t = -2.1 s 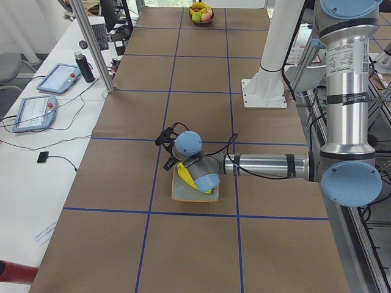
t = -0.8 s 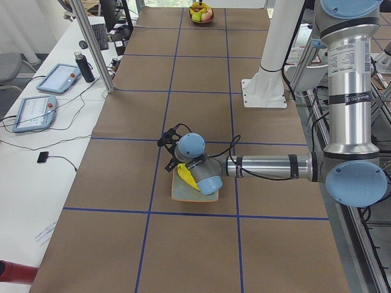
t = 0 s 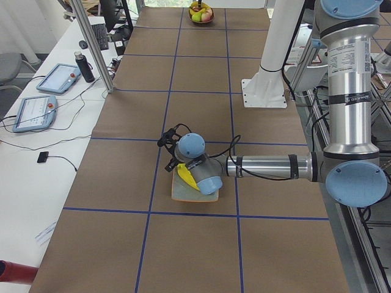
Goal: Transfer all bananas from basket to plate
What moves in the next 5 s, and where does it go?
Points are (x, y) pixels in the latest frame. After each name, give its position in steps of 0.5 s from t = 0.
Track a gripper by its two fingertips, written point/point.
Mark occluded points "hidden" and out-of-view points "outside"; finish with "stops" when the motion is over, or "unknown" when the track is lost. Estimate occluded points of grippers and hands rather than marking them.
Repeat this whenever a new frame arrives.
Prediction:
curved yellow banana: (199, 5) (199, 3) hidden hidden hidden (168, 21) (169, 36) (172, 46) (175, 53) (177, 54) (176, 63)
robot's left gripper: (170, 166)/(183, 152) (170, 166)/(183, 152) (169, 165)/(182, 151) (161, 154)/(174, 139) (155, 129)/(166, 114) (165, 94)/(174, 80) (169, 76)/(177, 61) (174, 67)/(183, 52) (183, 65)/(191, 50) (186, 62)/(193, 50) (188, 59)/(191, 53)
robot's right gripper: (200, 7)/(200, 5) (195, 3)/(195, 1) outside outside (170, 10)/(172, 9) (161, 25)/(164, 25) (167, 38)/(169, 39) (171, 50)/(174, 52) (173, 51)/(176, 53) (175, 52)/(178, 54) (175, 52)/(179, 55)

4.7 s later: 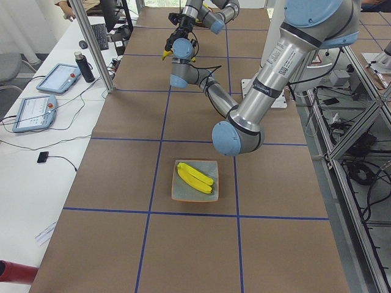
curved yellow banana: (178, 54) (175, 68) (171, 82) (167, 103) (172, 138) (177, 171) (178, 180) (183, 185) (190, 184) stops
robot's left gripper: (187, 60)/(192, 51) (188, 59)/(191, 53) (187, 73)/(189, 67) (179, 103)/(182, 97) (188, 148)/(191, 141) (188, 181)/(192, 175) (187, 196)/(192, 191) (192, 194)/(197, 189) (183, 190)/(196, 181) (163, 171)/(178, 159) (154, 157)/(169, 144)
robot's right gripper: (176, 53)/(179, 55) (175, 50)/(179, 54) (169, 38)/(175, 42) (166, 35)/(172, 34) (168, 30)/(172, 26) (168, 28)/(172, 25) (169, 28)/(173, 25) (169, 28)/(173, 24) (168, 26)/(172, 23) (170, 18)/(173, 14) (178, 10)/(177, 4)

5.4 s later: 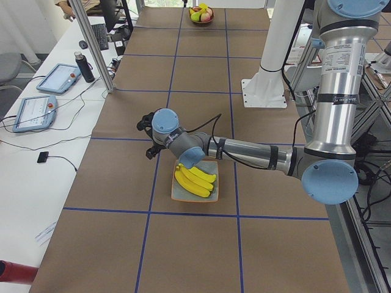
robot's right gripper: (185, 7)/(184, 2) (190, 5)/outside (197, 7)/(200, 2) (202, 9)/(204, 5) (203, 11)/(204, 8) (204, 12)/(204, 10) (203, 11)/(203, 10) (199, 9)/(200, 7) (195, 5)/(195, 3) (194, 4)/(194, 2) (193, 0)/outside

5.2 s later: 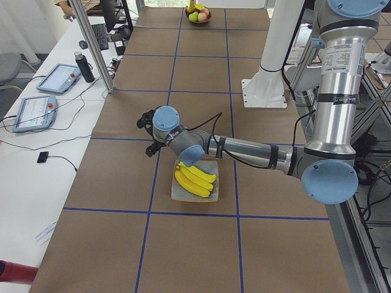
yellow banana: (192, 5) (192, 4) (190, 3) (188, 2) (184, 2) (178, 3) (172, 5) (170, 15) (168, 25) (168, 34) (171, 38)
robot's left gripper: (153, 153)/(168, 140) (153, 153)/(167, 140) (153, 154)/(167, 141) (153, 154)/(167, 141) (152, 153)/(167, 140) (149, 147)/(163, 134) (144, 124)/(156, 110) (152, 95)/(162, 81) (156, 80)/(166, 67) (164, 67)/(173, 58) (177, 55)/(190, 46)
robot's right gripper: outside outside outside outside outside outside outside (164, 4)/(164, 3) (163, 16)/(164, 15) (166, 23)/(166, 22) (169, 26)/(170, 26)

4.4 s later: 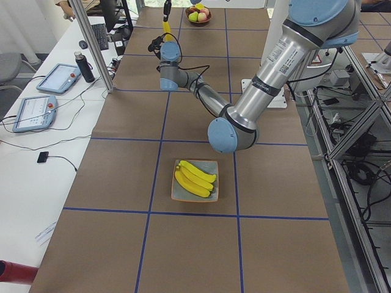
yellow banana: (167, 34) (170, 38) (173, 41) (176, 44) (179, 46) (180, 47) (181, 47) (182, 47) (183, 46) (185, 46) (187, 46)
robot's left gripper: (162, 69)/(172, 59) (175, 57)/(187, 48) (182, 48)/(194, 40) (175, 47)/(188, 39) (169, 44)/(182, 36) (168, 48)/(181, 40) (171, 50)/(184, 43) (172, 50)/(185, 43) (173, 51)/(186, 43) (176, 51)/(189, 44) (182, 51)/(192, 45)
robot's right gripper: (165, 22)/(166, 22) (169, 25)/(170, 25) (172, 29)/(173, 29) (175, 31)/(177, 31) (177, 33)/(179, 34) (179, 34)/(180, 34) (179, 34)/(181, 34) (181, 34)/(182, 34) stops

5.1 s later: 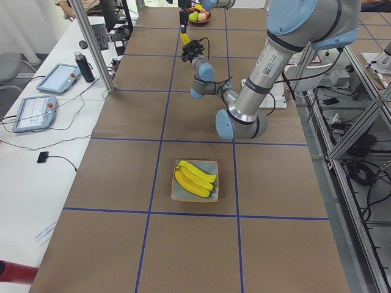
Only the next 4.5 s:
yellow banana: (188, 46) (189, 55) (190, 63) (188, 75) (182, 88) (177, 107) (172, 131) (174, 147) (180, 158) (186, 168)
robot's left gripper: (184, 50)/(192, 45) (186, 50)/(191, 47) (186, 61)/(191, 57) (189, 76)/(194, 72) (187, 89)/(191, 84) (178, 119)/(182, 112) (166, 143)/(173, 138) (165, 160)/(173, 158) (180, 163)/(188, 162) (180, 168)/(188, 169)
robot's right gripper: (183, 33)/(184, 34) (182, 30)/(183, 32) (173, 20)/(176, 22) (166, 15)/(170, 15) (166, 15)/(169, 13) (171, 12)/(172, 8) stops

